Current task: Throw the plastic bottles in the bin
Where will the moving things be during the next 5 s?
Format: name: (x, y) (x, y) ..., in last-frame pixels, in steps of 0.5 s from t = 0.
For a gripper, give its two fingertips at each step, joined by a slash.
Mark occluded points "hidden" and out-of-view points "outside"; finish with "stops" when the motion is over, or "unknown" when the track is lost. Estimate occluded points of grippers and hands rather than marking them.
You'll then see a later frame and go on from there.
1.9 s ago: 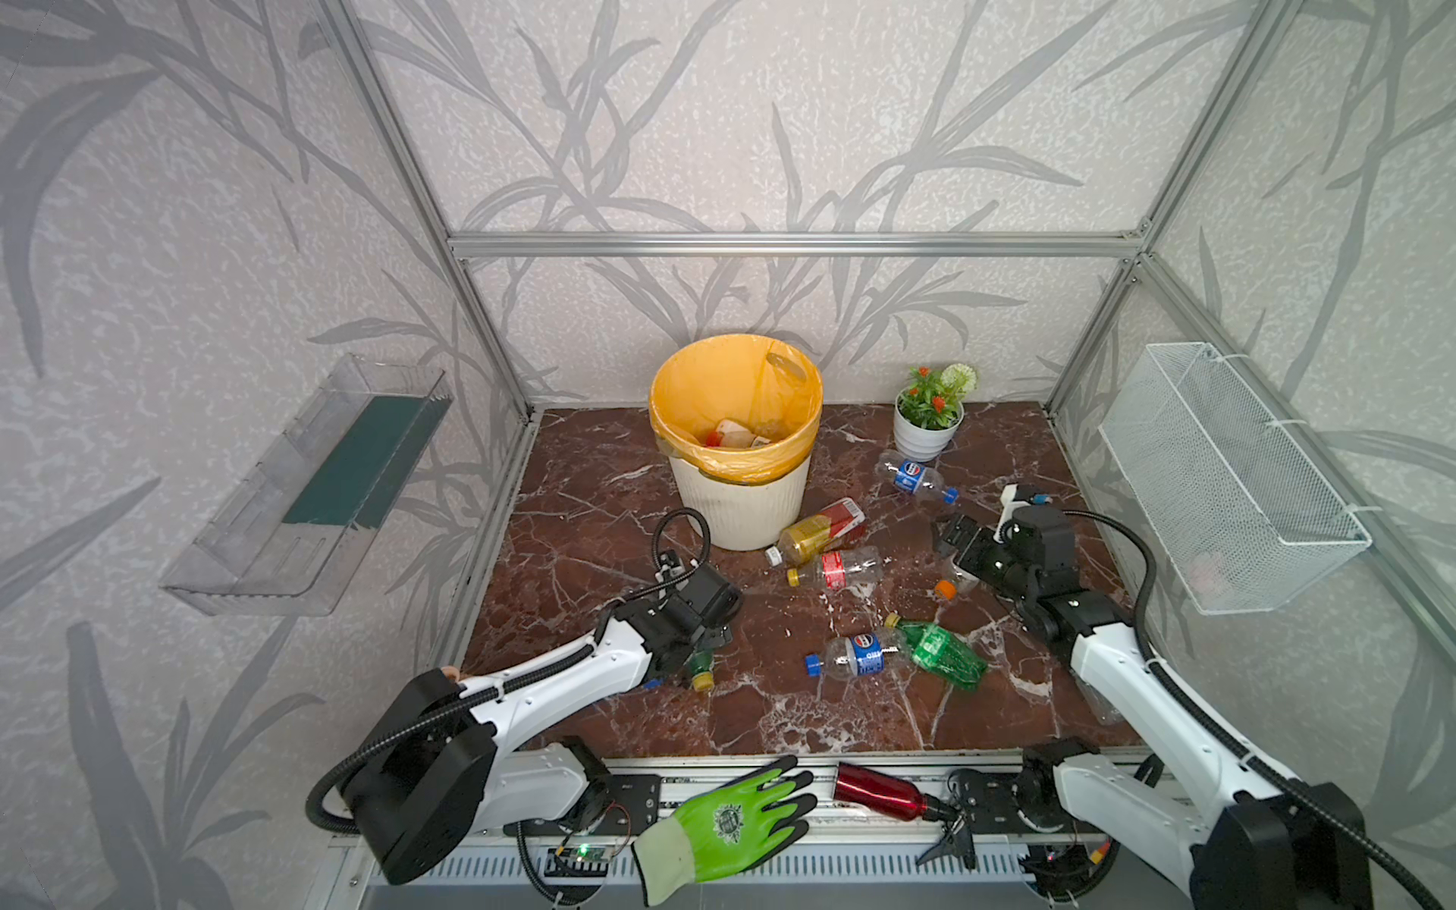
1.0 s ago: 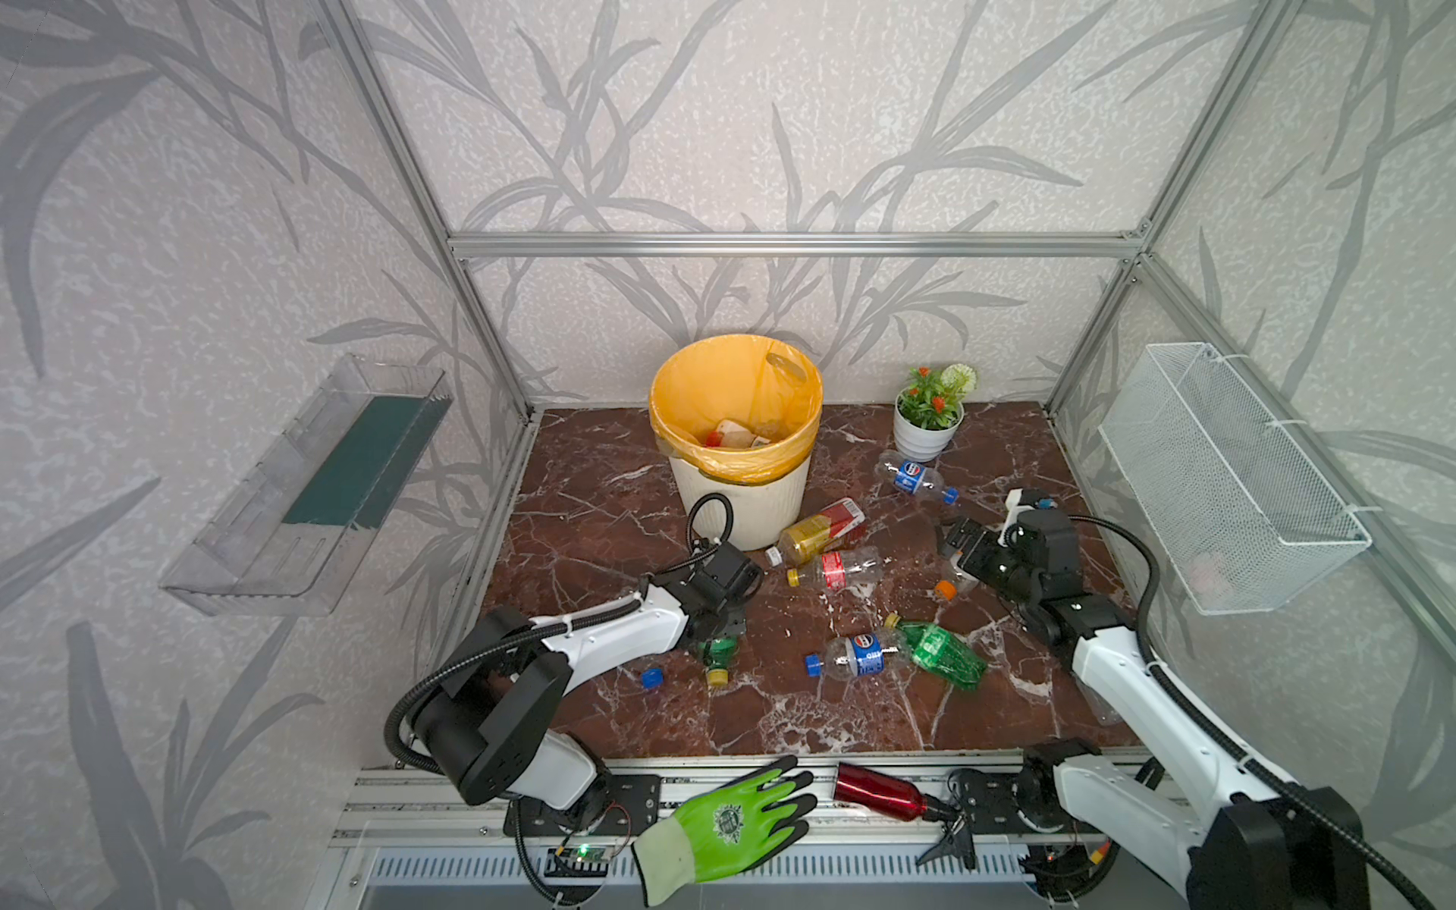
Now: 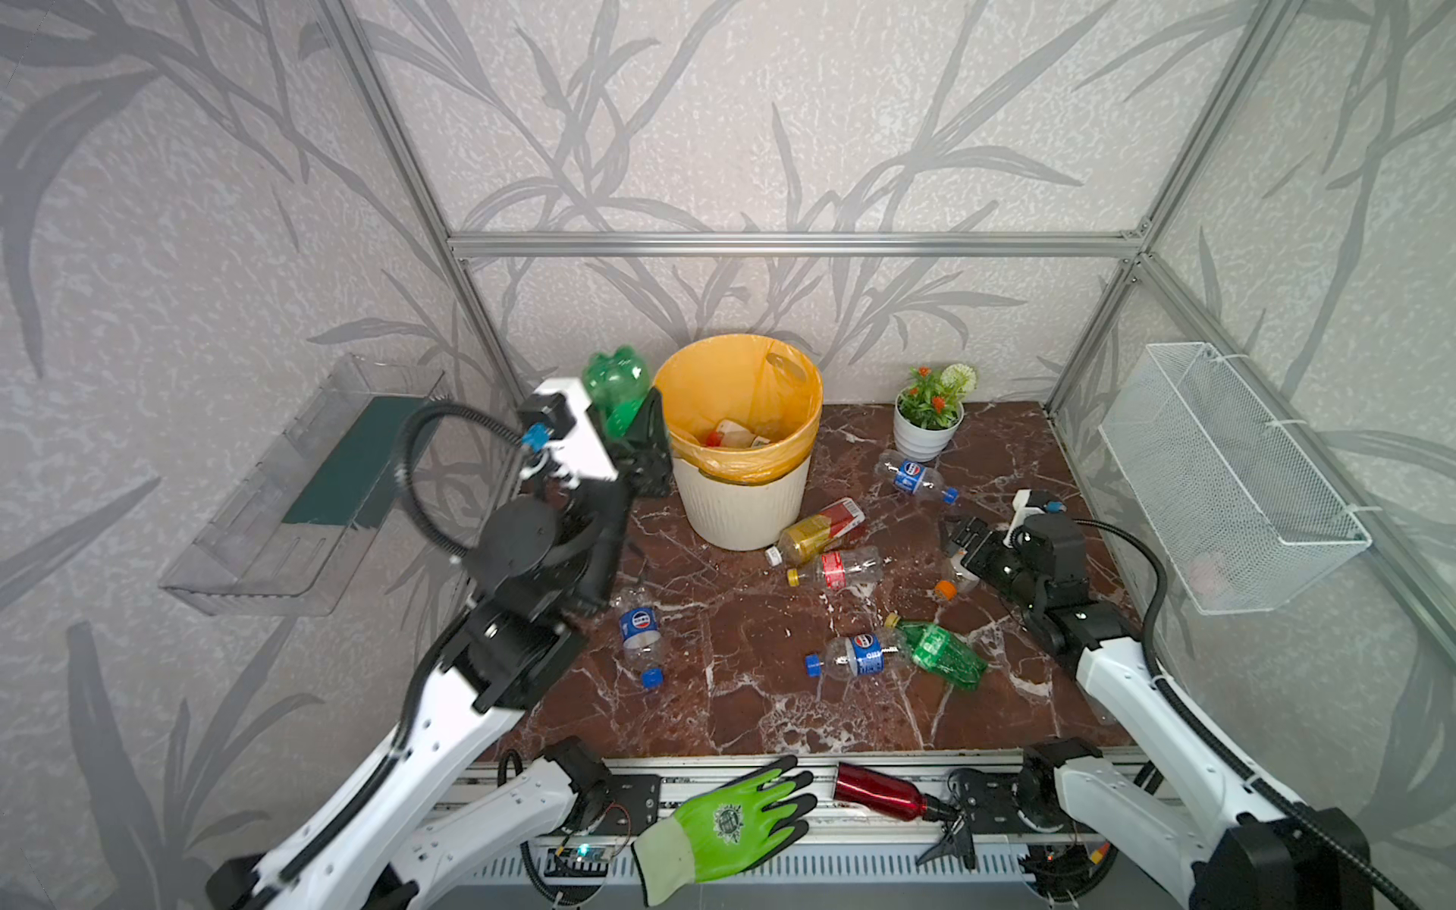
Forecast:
green bottle with yellow cap: (616, 419) (728, 418) stops
yellow drink bottle with red label: (817, 532) (817, 532) (817, 532) (817, 532) (817, 532) (817, 532) (818, 532) (833, 532) (852, 528) (856, 530) (863, 523)
robot's left gripper: (617, 393)/(660, 393) (696, 362)/(760, 364) (644, 405)/(714, 409) (624, 516)/(687, 509) (621, 534)/(684, 524) (603, 544)/(667, 530) (597, 552)/(661, 537) (587, 556)/(652, 540) (583, 558)/(649, 541) stops
robot's right gripper: (942, 520)/(983, 548) (950, 521)/(993, 549) (939, 531)/(981, 561) (911, 533)/(953, 559) (846, 516)/(886, 540) (819, 519)/(861, 544) (814, 513)/(854, 540) (826, 508)/(858, 533) (843, 505)/(875, 531) stops

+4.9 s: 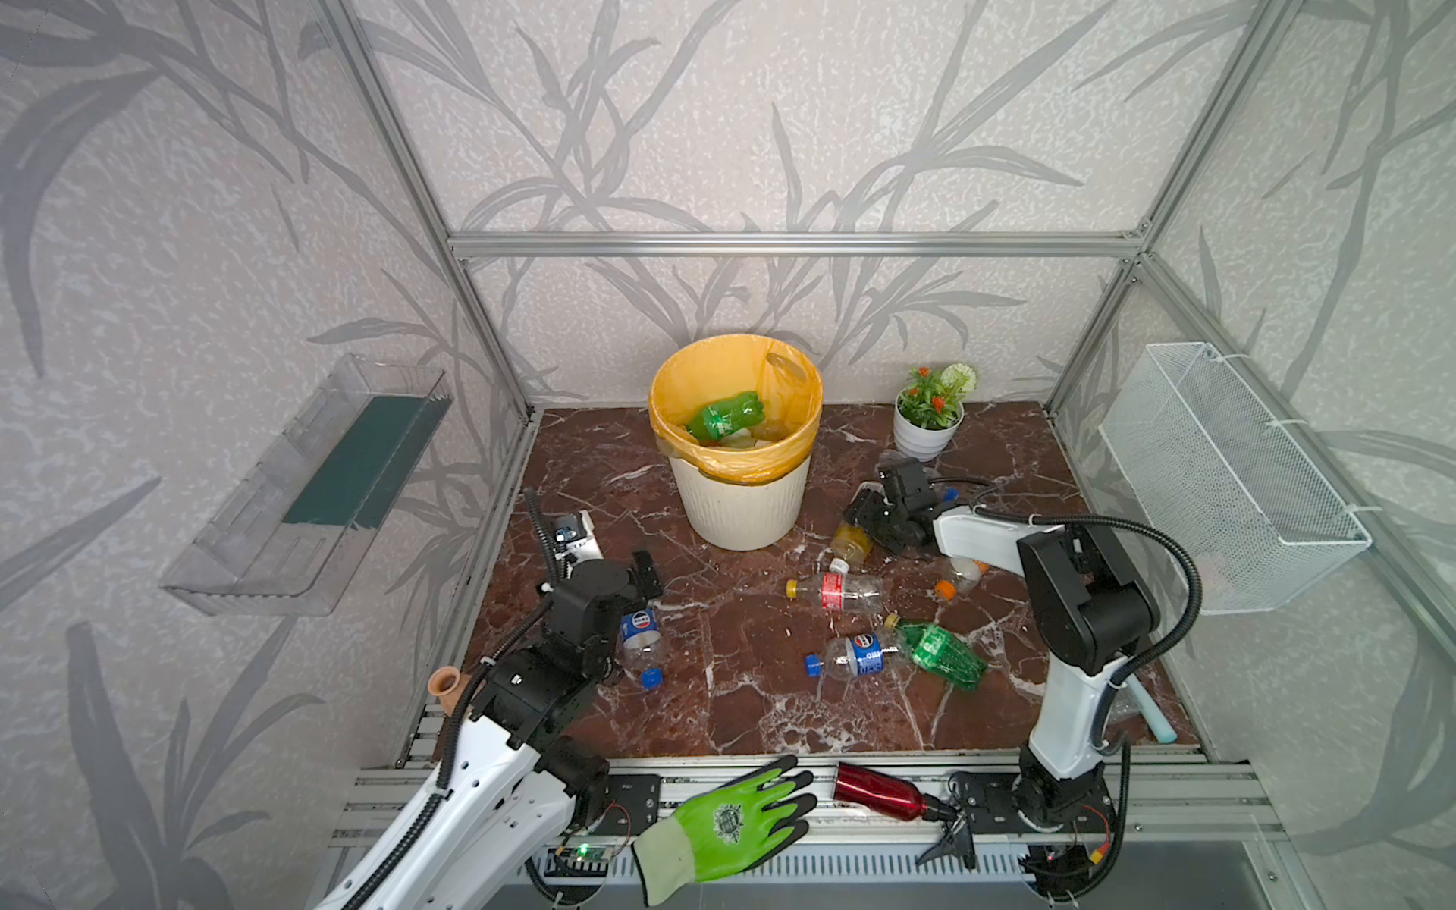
yellow drink bottle with red label: (858, 530) (894, 480) (967, 346) (823, 392) (746, 419) (746, 419) (746, 419) (746, 419) (746, 419) (746, 419) (766, 417)
clear water bottle with blue cap: (642, 639) (642, 639) (642, 639) (642, 639) (642, 639) (648, 638) (653, 633) (661, 625) (609, 555) (640, 418) (694, 401)
robot's left gripper: (577, 562)/(642, 543) (569, 575)/(633, 551) (565, 593)/(627, 564) (561, 605)/(622, 574) (572, 621)/(632, 591) (597, 635)/(653, 612) (622, 636)/(667, 617) (648, 619)/(675, 608) (619, 560)/(645, 548) (608, 372)/(639, 366) (641, 391)/(705, 386)
robot's right gripper: (844, 511)/(871, 532) (881, 459)/(902, 478) (946, 326)/(966, 336) (754, 363)/(801, 361) (887, 392)/(936, 398) (938, 504)/(982, 527) (943, 511)/(986, 538) (950, 512)/(991, 541) (967, 514)/(1007, 547) (981, 527)/(1019, 562) (983, 529)/(1021, 563)

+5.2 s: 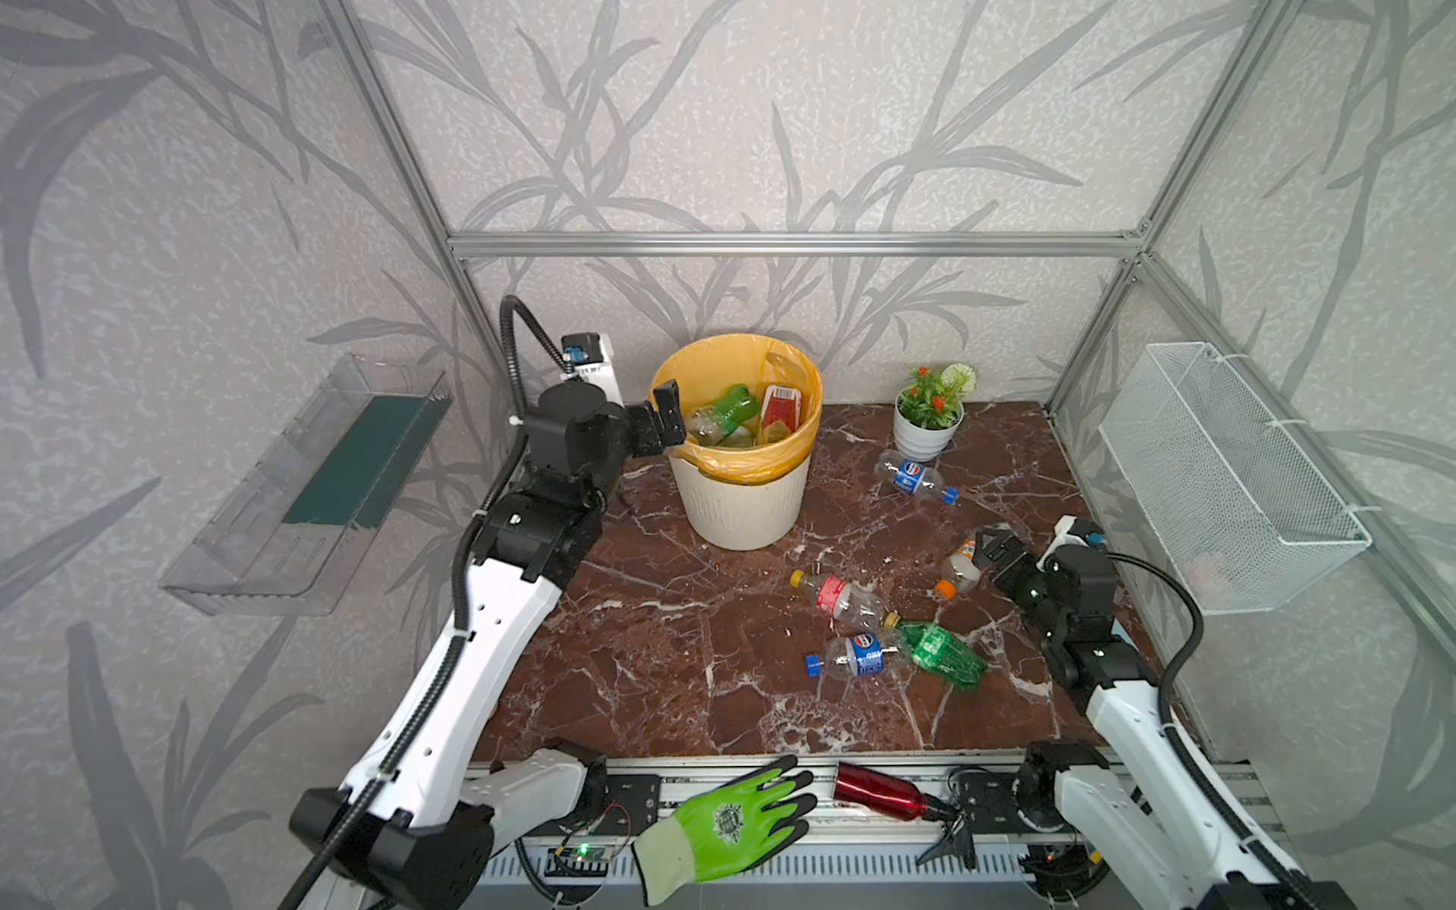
clear bottle with orange cap and label: (974, 560) (974, 560) (972, 558) (976, 528) (986, 397) (716, 415) (707, 421) stops
robot's left gripper: (606, 393)/(676, 386) (584, 540)/(646, 520) (586, 579)/(644, 553) (587, 583)/(643, 555) (587, 586)/(643, 557) (589, 590)/(646, 561) (607, 572)/(668, 556) (771, 569)/(824, 605) (869, 623)/(896, 671) (866, 642)/(887, 688) (863, 655)/(876, 686)
robot's right gripper: (981, 532)/(1021, 566) (964, 531)/(1010, 557) (948, 552)/(983, 569) (956, 522)/(981, 535) (976, 373)/(996, 381) (765, 356)/(811, 355) (913, 406)/(964, 411) (992, 541)/(1034, 575) stops

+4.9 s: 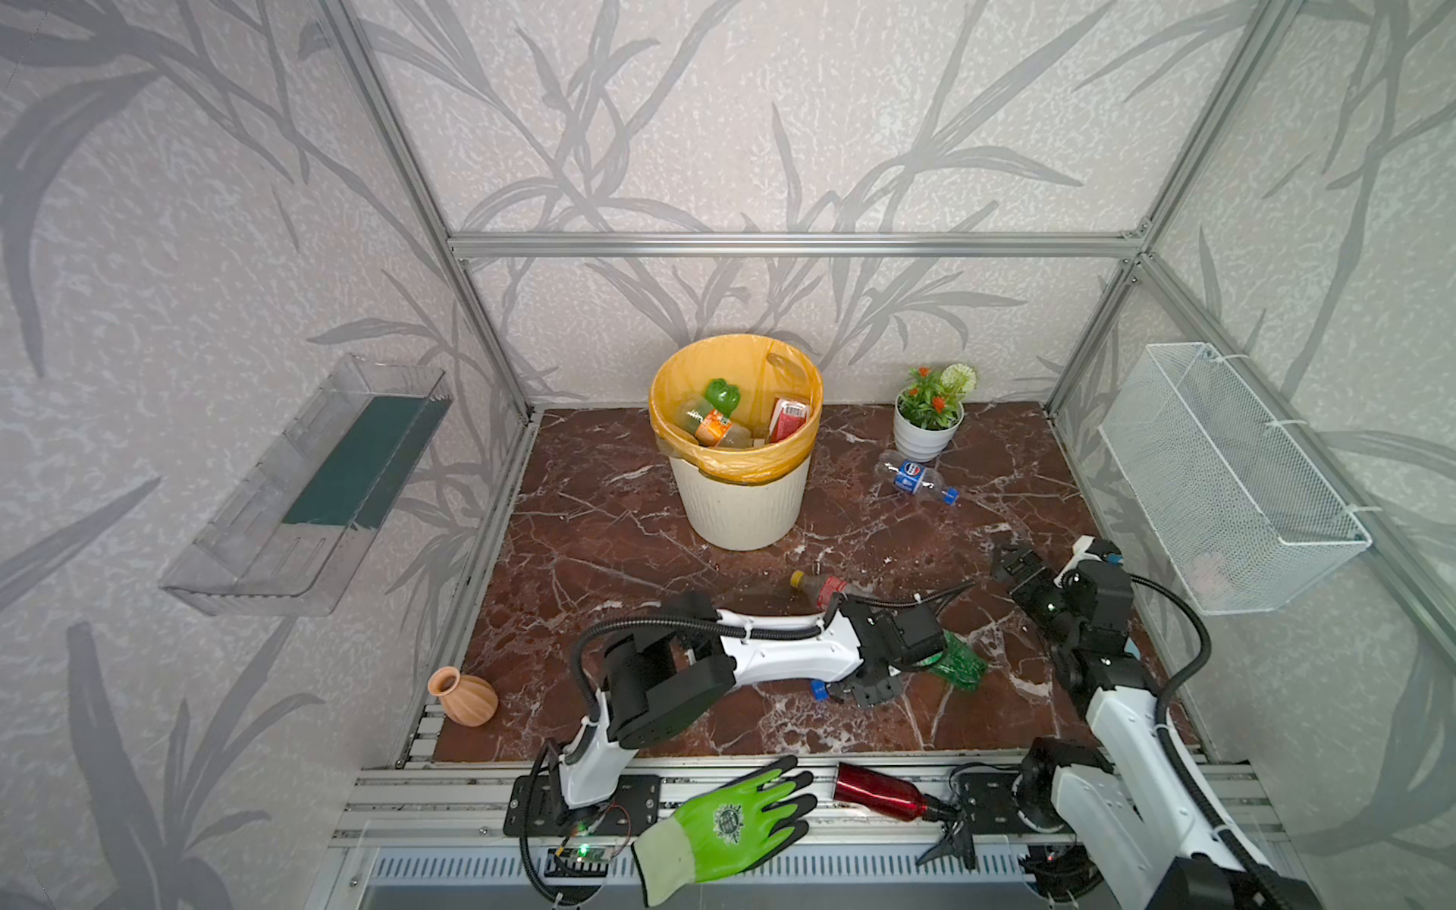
clear Pepsi bottle with blue label: (860, 680) hidden (692, 444) (739, 408) (742, 424) stops
small clear bottle with blue label: (915, 478) (915, 478) (915, 478) (915, 478) (915, 478) (915, 478) (915, 478) (914, 482) (913, 490) (908, 505) (971, 409)
robot's left gripper: (861, 655)/(875, 689) (861, 576)/(882, 606) (704, 435)/(742, 456) (714, 358)/(778, 375) (671, 418)/(739, 436) (645, 513)/(709, 517) (621, 537)/(685, 528) (614, 543)/(679, 533) (607, 549)/(672, 538) (603, 552)/(668, 540) (587, 566)/(651, 546)
robot's right gripper: (997, 547)/(1033, 585) (997, 545)/(1030, 584) (994, 541)/(1026, 580) (995, 541)/(1027, 577) (989, 546)/(1021, 585) (954, 489)/(997, 506) (898, 491)/(944, 476) (879, 482)/(919, 456) (885, 493)/(912, 471) (884, 508)/(906, 496) (948, 390)/(974, 386)

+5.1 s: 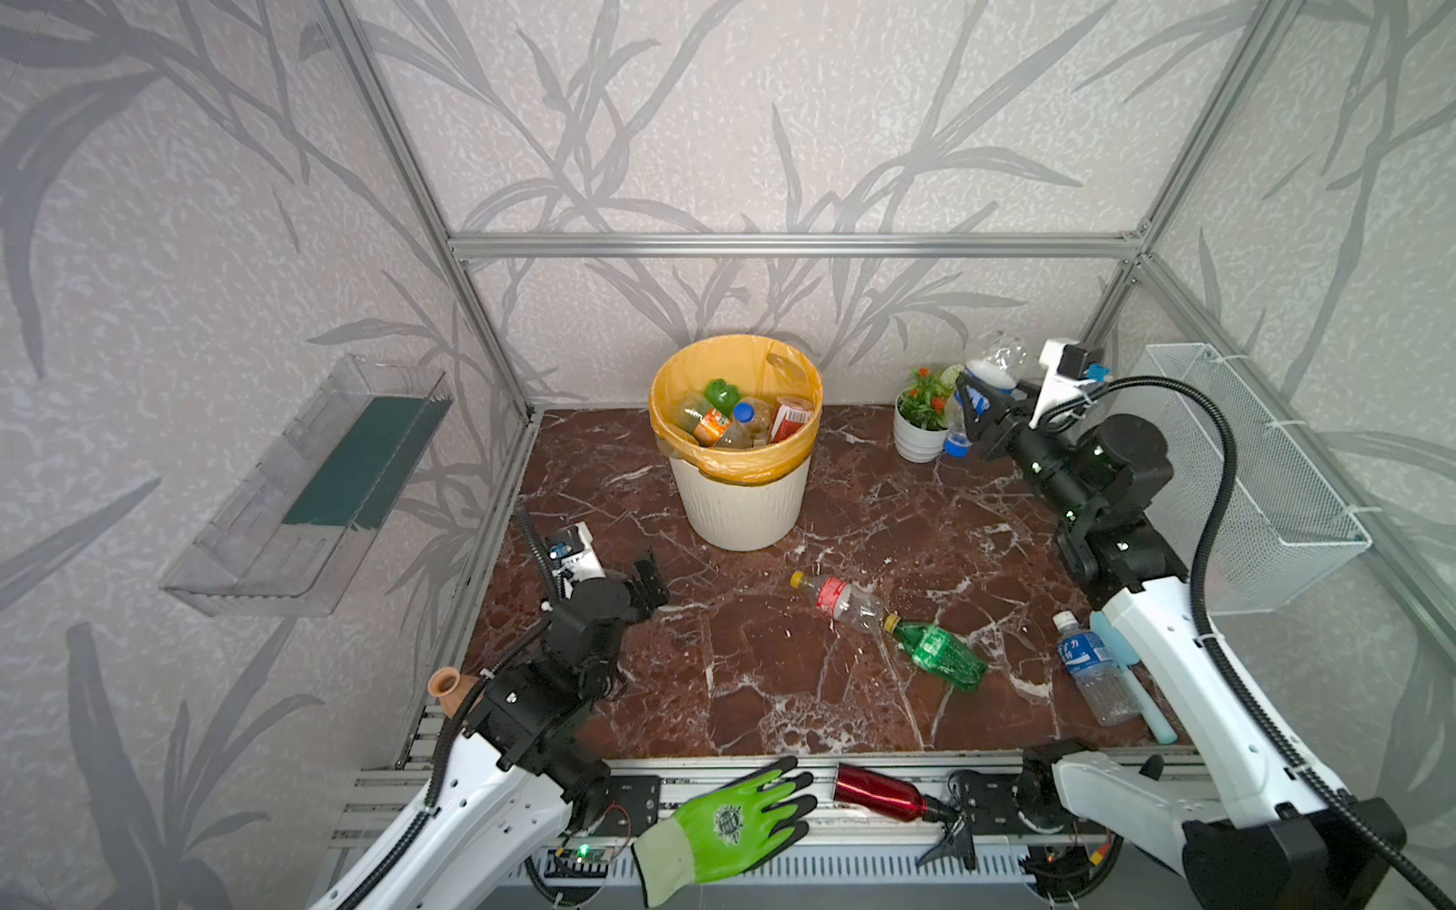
small clear bottle with blue label: (980, 394) (780, 364) (746, 409) stops
green bottle with yellow cap: (940, 651) (940, 651) (940, 651) (940, 651) (940, 651) (940, 651) (933, 651) (931, 651) (937, 655) (937, 608) (959, 433)
robot's left gripper: (586, 569)/(650, 549) (596, 573)/(660, 554) (605, 572)/(668, 556) (667, 568)/(729, 575) (717, 564)/(776, 581) (718, 562)/(778, 579) (711, 562)/(771, 579) (706, 561)/(766, 578) (689, 563)/(751, 576) (672, 563)/(736, 572) (594, 585)/(657, 565)
robot's right gripper: (959, 377)/(985, 373) (763, 335)/(799, 326) (850, 355)/(905, 343) (928, 538)/(981, 549) (942, 580)/(995, 592) (926, 623)/(978, 632) (918, 650)/(969, 656) (916, 673)/(967, 676) (911, 664)/(962, 663) (916, 628)/(955, 628) (955, 450)/(993, 451)

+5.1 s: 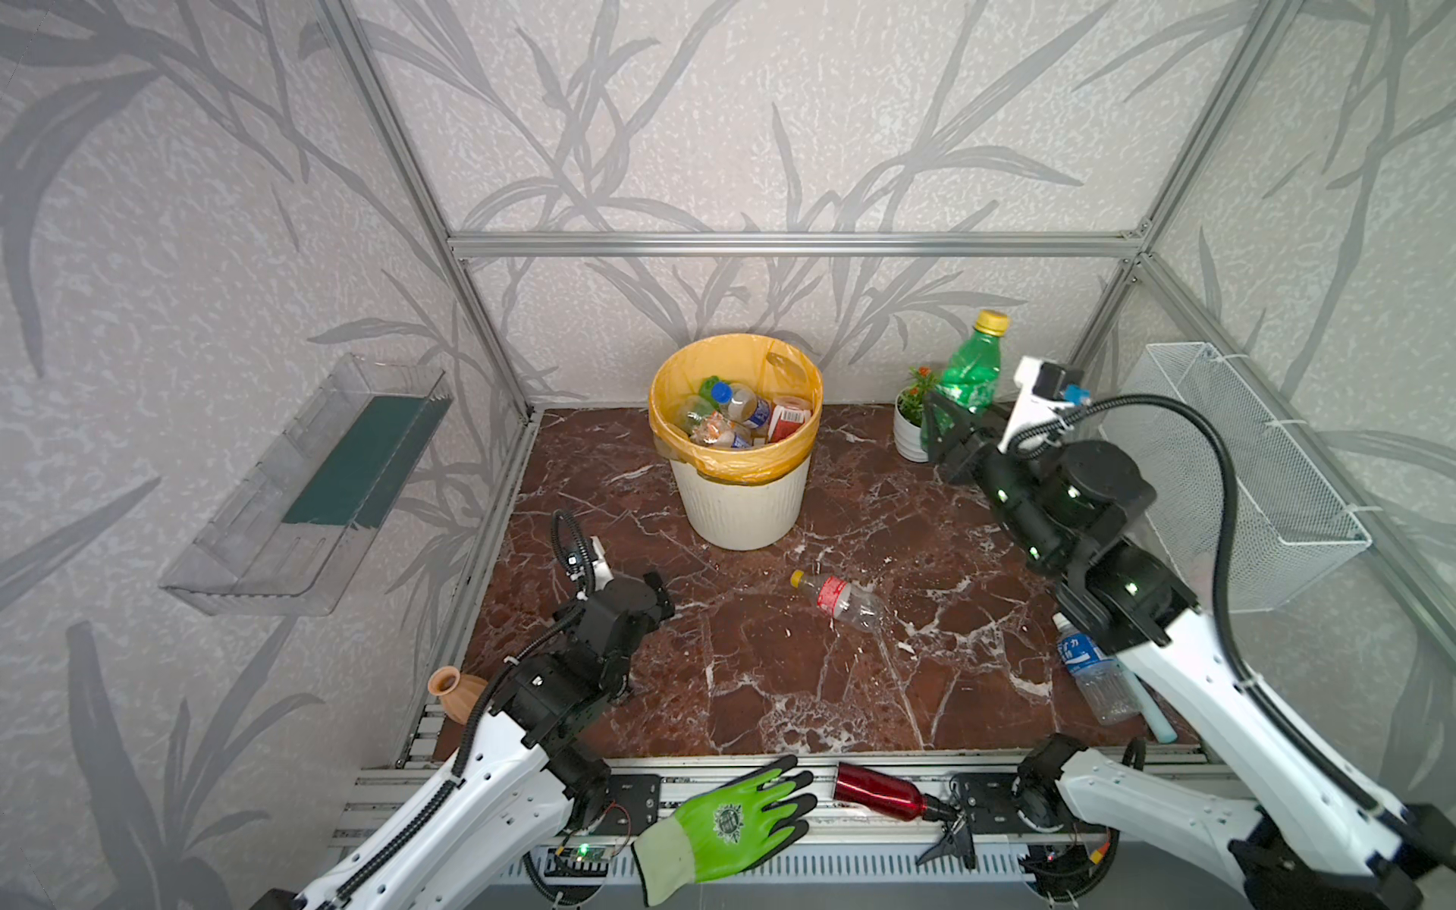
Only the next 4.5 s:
green bottle with yellow cap: (965, 384) (770, 366) (749, 387) stops
clear bottle with red label and yellow cap: (840, 598) (840, 598) (840, 598) (840, 598) hidden hidden hidden hidden hidden (703, 462)
robot's left gripper: (591, 593)/(654, 570) (601, 594)/(663, 574) (614, 585)/(676, 572) (701, 569)/(762, 589) (813, 572)/(843, 630) (843, 588)/(847, 645) (860, 591)/(856, 636) (867, 598)/(868, 629) (846, 500)/(870, 534) (699, 434)/(743, 464)
robot's right gripper: (921, 396)/(957, 397) (753, 385)/(808, 378) (964, 460)/(1030, 476) (969, 567)/(1027, 592) (979, 567)/(1037, 595) (985, 572)/(1041, 602) (988, 574)/(1044, 606) (980, 574)/(1033, 604) (951, 563)/(996, 587) (938, 555)/(980, 577)

